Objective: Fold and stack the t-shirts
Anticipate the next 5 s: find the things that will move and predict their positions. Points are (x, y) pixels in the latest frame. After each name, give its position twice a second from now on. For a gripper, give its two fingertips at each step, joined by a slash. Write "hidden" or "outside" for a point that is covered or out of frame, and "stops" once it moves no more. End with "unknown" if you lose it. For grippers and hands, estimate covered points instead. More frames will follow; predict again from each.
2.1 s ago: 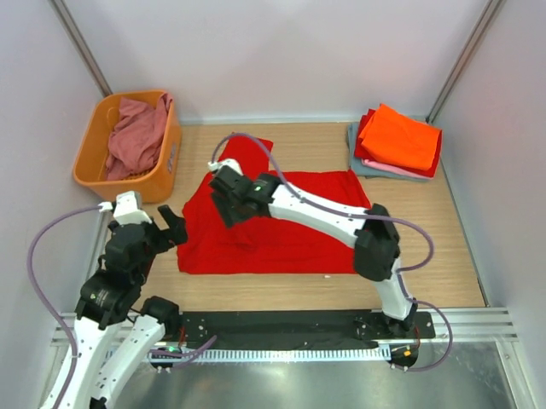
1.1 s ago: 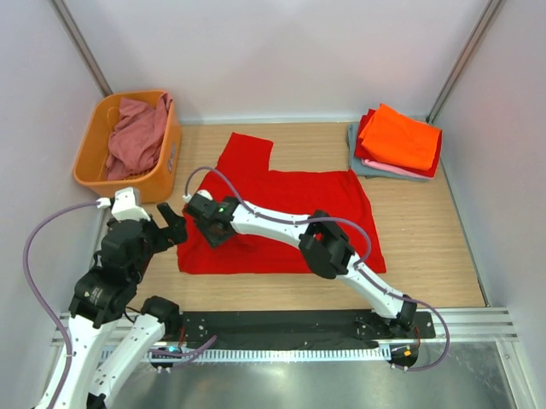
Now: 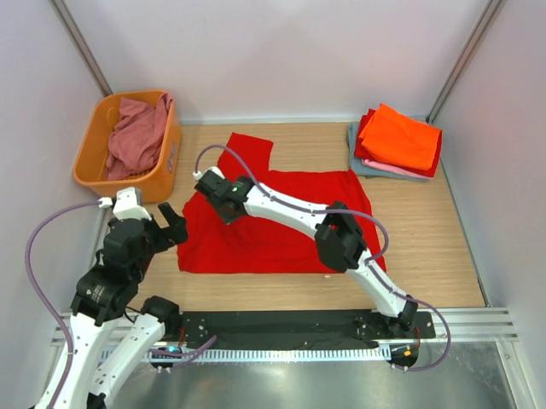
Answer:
robot's left gripper: (152, 228)/(184, 218) (152, 227)/(184, 218) (157, 227)/(189, 218) (181, 174)/(214, 168) (202, 131)/(224, 121) (222, 143)/(240, 131) (232, 138)/(241, 131) (238, 138)/(247, 131) (247, 140)/(247, 140) (245, 146)/(245, 146) (240, 169)/(240, 169)
robot's right gripper: (230, 218)/(232, 217) (249, 208)/(254, 204) (262, 196)/(279, 187) (292, 232)/(311, 229) (291, 246)/(308, 242) (289, 244)/(305, 240) (290, 243)/(306, 239) (291, 241)/(307, 238) (292, 241)/(308, 238) (299, 218)/(318, 217) (340, 157)/(365, 163)

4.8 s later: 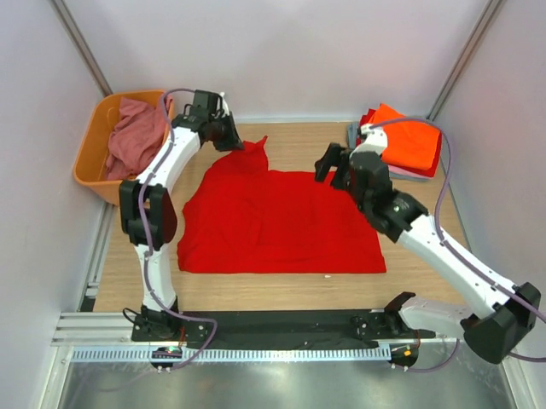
red t-shirt: (276, 219) (281, 226) (282, 227) (282, 228) (284, 226) (282, 233) (281, 237) (281, 238) (281, 238) (281, 236) (283, 227)
robot's left gripper: (244, 148)/(244, 148) (229, 185)/(229, 185) (225, 192)/(226, 192) (226, 193)/(226, 193) (221, 194)/(221, 194) (207, 201)/(207, 201) (195, 212)/(195, 212) (170, 227)/(203, 223) (186, 232)/(213, 223) (200, 237)/(223, 227) (231, 171)/(251, 163)
robot's right gripper: (318, 164)/(346, 168) (350, 171)/(370, 177) (350, 174)/(363, 178) (357, 179)/(359, 179) (359, 170)/(359, 170) (368, 187)/(369, 187) (376, 206)/(377, 207) (375, 208)/(399, 222) (343, 196)/(362, 204) (320, 220)/(338, 224) (304, 263)/(321, 268)

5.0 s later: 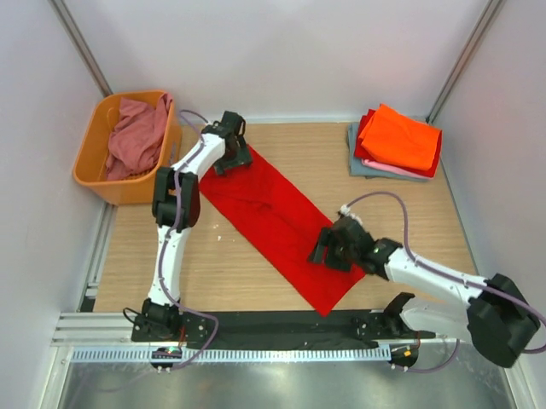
red t-shirt: (282, 227) (293, 226) (291, 222) (291, 222) (288, 221) (310, 210) (305, 205) stops
robot's left gripper: (228, 175)/(248, 167) (273, 147)/(298, 144) (186, 164)/(219, 158) (176, 229)/(207, 226) (183, 233)/(213, 231) (184, 231)/(213, 228) (180, 230)/(210, 227) (178, 229)/(207, 226) stops
robot's right gripper: (308, 259)/(325, 265) (278, 228)/(302, 227) (291, 144)/(313, 147) (277, 157)/(294, 159) (281, 164)/(281, 164) (334, 161)/(334, 162) (303, 145)/(317, 154) (333, 180)/(352, 188) (333, 241)/(350, 246) (335, 253)/(347, 257) (335, 257)/(335, 257)

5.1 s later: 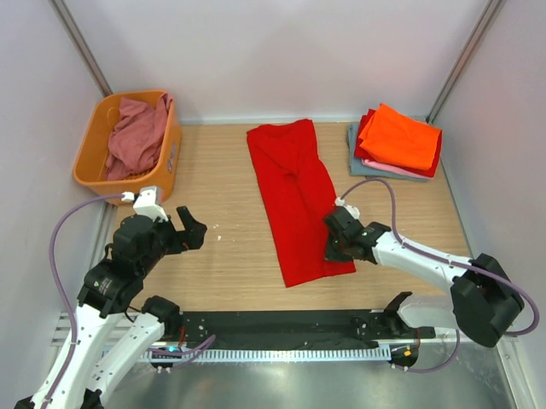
red t-shirt: (301, 203) (299, 203) (299, 203) (299, 203) (299, 203) (295, 203) (282, 213) (278, 203) (282, 199) (282, 204) (282, 209)
robot's left gripper: (175, 229)/(205, 225) (183, 231)/(212, 226) (244, 268)/(270, 266) (267, 276)/(293, 274) (284, 275)/(293, 275) (274, 275)/(274, 275) (247, 280)/(248, 280) (236, 255)/(238, 255) (244, 217)/(247, 217) (246, 275)/(266, 276) (253, 286)/(270, 285)
robot's right gripper: (326, 258)/(326, 258) (298, 252)/(320, 250) (340, 251)/(366, 259) (343, 262)/(359, 267) (350, 269)/(351, 270) (343, 269)/(344, 269) (318, 286)/(318, 286) (305, 245)/(306, 245) (313, 212)/(314, 212) (316, 249)/(316, 249) (314, 279)/(314, 279)

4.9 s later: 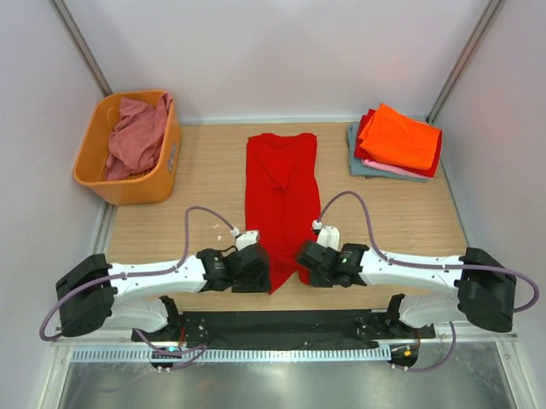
red t-shirt: (282, 209) (282, 209) (282, 213) (280, 216) (279, 202) (279, 196) (279, 194) stops
robot's left gripper: (252, 286)/(270, 285) (271, 284)/(274, 284) (260, 288)/(260, 288) (245, 285)/(245, 285) (238, 251)/(238, 251) (244, 219)/(245, 219) (244, 203)/(244, 203) (236, 183)/(255, 179) (216, 192)/(237, 184) (226, 242)/(244, 233) (238, 238)/(250, 231)
robot's right gripper: (313, 279)/(314, 279) (315, 277)/(316, 277) (316, 278)/(316, 278) (312, 281)/(313, 281) (317, 246)/(318, 246) (319, 218)/(320, 218) (319, 204)/(319, 204) (306, 173)/(328, 176) (319, 183)/(344, 190) (316, 236)/(333, 244) (310, 239)/(320, 245)

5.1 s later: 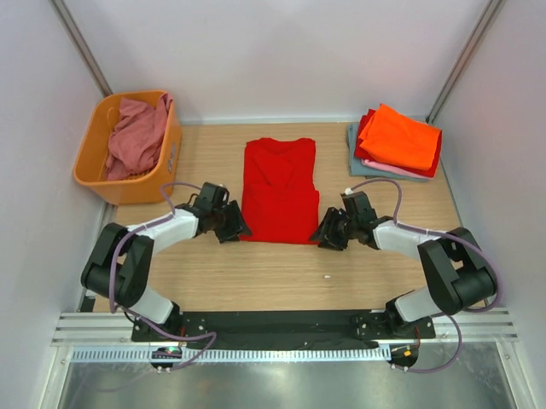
red t-shirt: (280, 192) (280, 192) (279, 207) (281, 223) (281, 216) (283, 214) (283, 202) (283, 202) (283, 202) (271, 203) (270, 204)
robot's left gripper: (240, 238)/(250, 232) (247, 237)/(247, 237) (255, 253)/(256, 253) (236, 258)/(237, 257) (237, 215)/(237, 215) (247, 193)/(248, 193) (239, 171)/(258, 162) (225, 173)/(248, 164) (232, 193)/(252, 184) (244, 195)/(255, 189) (229, 198)/(251, 188)
robot's right gripper: (310, 239)/(319, 244) (315, 244)/(315, 244) (309, 257)/(309, 258) (324, 253)/(324, 253) (324, 221)/(324, 221) (327, 207)/(327, 207) (315, 160)/(340, 168) (315, 201)/(337, 211) (306, 194)/(323, 207) (297, 199)/(299, 202) (299, 186)/(299, 186)

